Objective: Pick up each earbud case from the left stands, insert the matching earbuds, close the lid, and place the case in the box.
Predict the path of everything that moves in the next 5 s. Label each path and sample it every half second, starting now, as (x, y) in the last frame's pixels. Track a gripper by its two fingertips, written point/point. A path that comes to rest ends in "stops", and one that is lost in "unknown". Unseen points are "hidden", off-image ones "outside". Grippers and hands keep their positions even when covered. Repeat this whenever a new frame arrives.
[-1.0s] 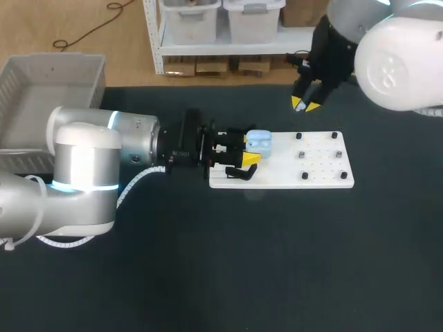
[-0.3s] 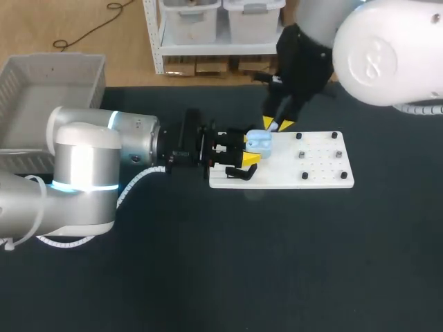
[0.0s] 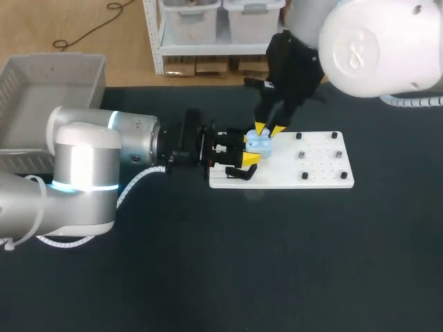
light blue earbud: (265, 133) (259, 134) (258, 136) (257, 139) (256, 140) (255, 141) (255, 142) stops
robot's right gripper: (261, 133)/(269, 135) (255, 134)/(263, 135) (255, 137)/(263, 138) (253, 139)/(261, 138) (252, 140)/(259, 140) (250, 142)/(258, 142) (250, 142)/(258, 142) (249, 142)/(257, 142) (231, 135)/(266, 135) (261, 107)/(305, 117) (266, 121)/(307, 132)

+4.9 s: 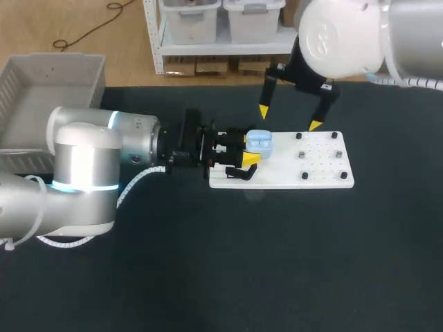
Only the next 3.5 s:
light blue earbud case: (258, 145) (258, 145) (258, 145) (259, 148) (258, 144) (251, 122) (182, 100) (113, 78)
robot's left gripper: (260, 147)/(260, 156) (260, 147)/(260, 156) (260, 147)/(260, 156) (260, 147)/(260, 156) (260, 146)/(259, 155) (252, 121)/(252, 130) (202, 86)/(205, 95) (108, 79)/(114, 85)
robot's right gripper: (267, 118)/(308, 130) (264, 130)/(306, 141) (263, 135)/(306, 145) (263, 134)/(306, 143) (280, 112)/(324, 123) (301, 119)/(345, 129) (306, 123)/(350, 133) (306, 123)/(350, 133)

